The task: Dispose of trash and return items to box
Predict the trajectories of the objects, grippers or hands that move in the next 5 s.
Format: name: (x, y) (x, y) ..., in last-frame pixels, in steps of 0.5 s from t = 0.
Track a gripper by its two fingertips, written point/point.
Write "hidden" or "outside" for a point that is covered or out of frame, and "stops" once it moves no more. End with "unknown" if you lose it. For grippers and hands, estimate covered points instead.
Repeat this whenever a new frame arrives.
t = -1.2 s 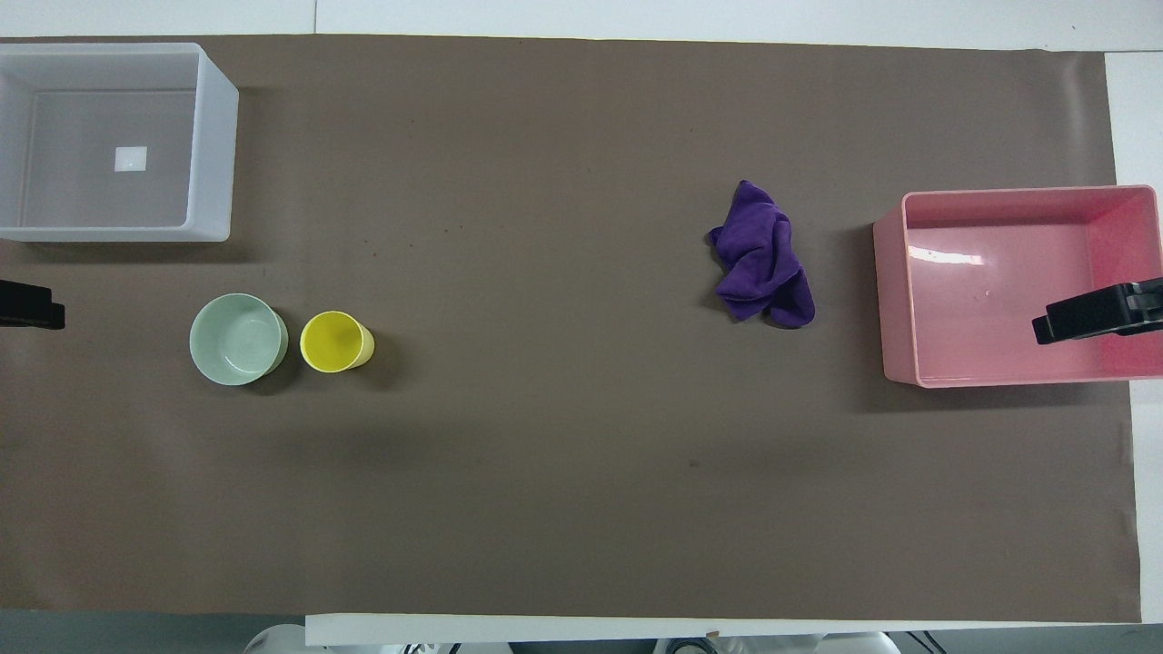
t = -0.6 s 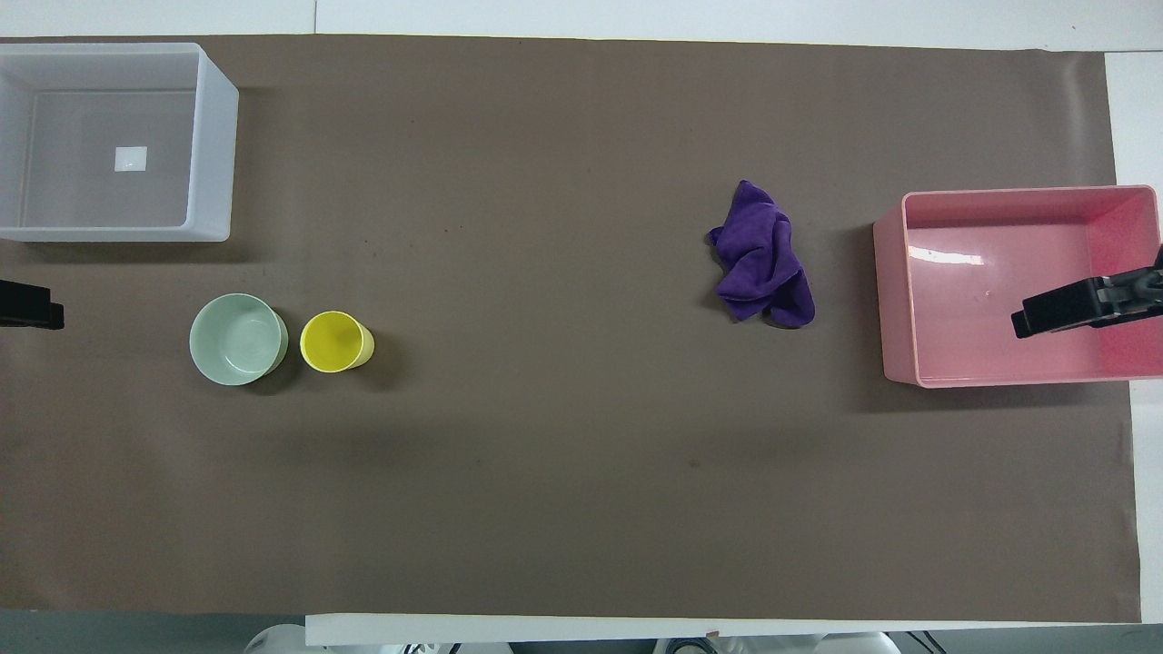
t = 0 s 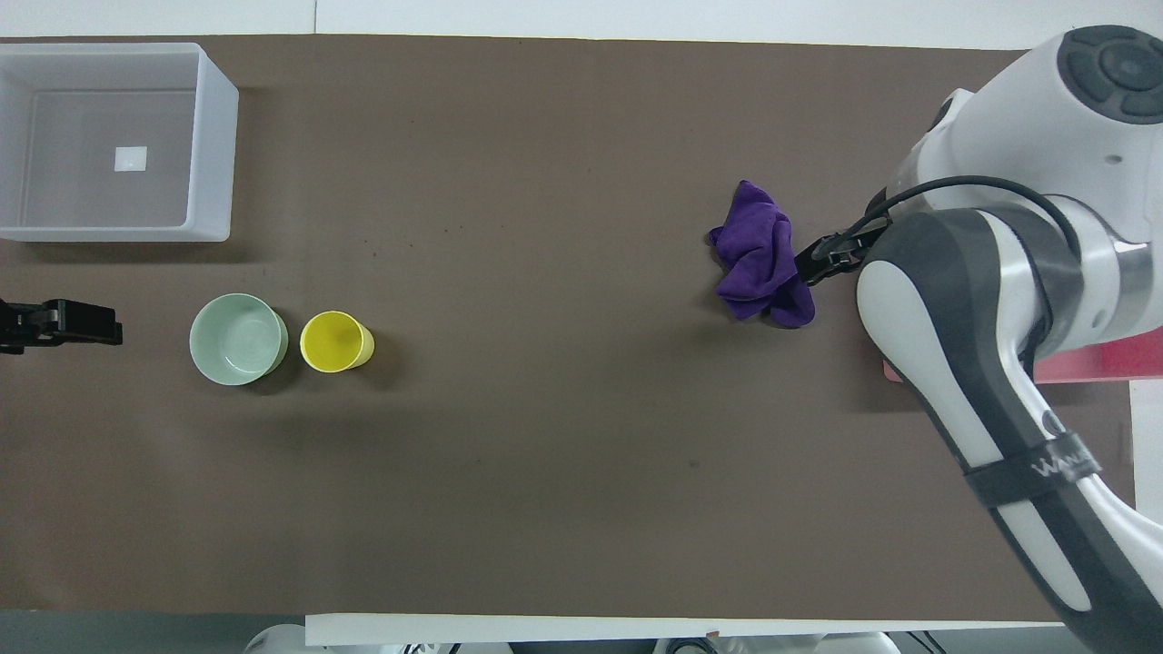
pale green bowl: (238, 340) (238, 340) (238, 340) (241, 345) (184, 332) (134, 237) (106, 151) (133, 158) stops
purple cloth: (761, 260) (761, 260) (763, 261) (809, 260) (938, 272) (1008, 297) (1043, 320) (1013, 323) (1003, 325) stops
robot's left gripper: (101, 329)/(7, 339) (187, 357)/(112, 366) (222, 355)/(179, 362) (205, 351)/(201, 352) (144, 347)/(141, 348) (50, 232)/(48, 233) (70, 170)/(68, 171) (108, 168)/(82, 180) (127, 173)/(57, 195) (307, 303)/(237, 321) (324, 344)/(259, 361)
robot's right gripper: (891, 254)/(816, 276) (819, 251)/(755, 267) (773, 264)/(751, 270) (814, 261)/(807, 263) (960, 267)/(951, 268) (1121, 314)/(1113, 315) (1061, 319)/(1055, 319) (1043, 313)/(1021, 314) (1067, 283)/(993, 289) (1068, 274)/(979, 281) (1138, 306)/(1039, 312)

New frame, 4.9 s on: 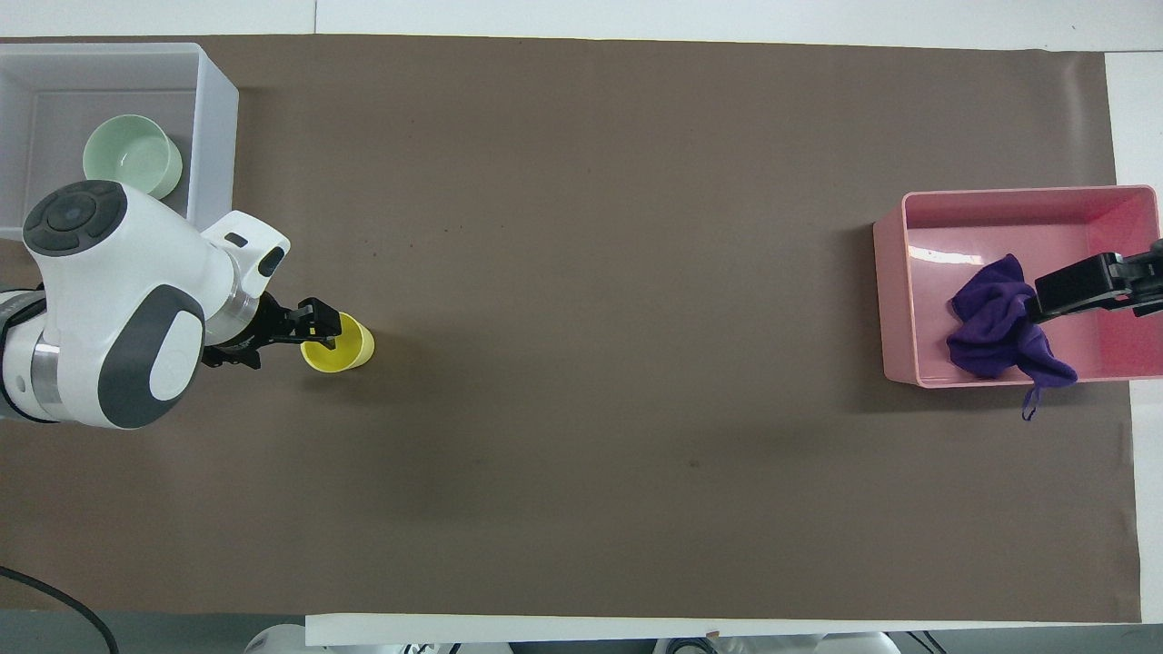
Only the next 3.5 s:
yellow cup: (336, 342) (335, 341) (312, 324) (133, 191) (100, 170) stops
robot's left gripper: (326, 339)/(257, 358) (314, 354)/(287, 363) (287, 330)/(284, 331) (106, 204)/(103, 207) (72, 192)/(70, 195) (85, 181)/(78, 189) (69, 168)/(8, 215) (77, 296)/outside
robot's right gripper: (1133, 304)/(1034, 311) (1160, 311)/(1060, 313) outside/(1066, 317) (1155, 312)/(1049, 320) outside/(1058, 319) stops

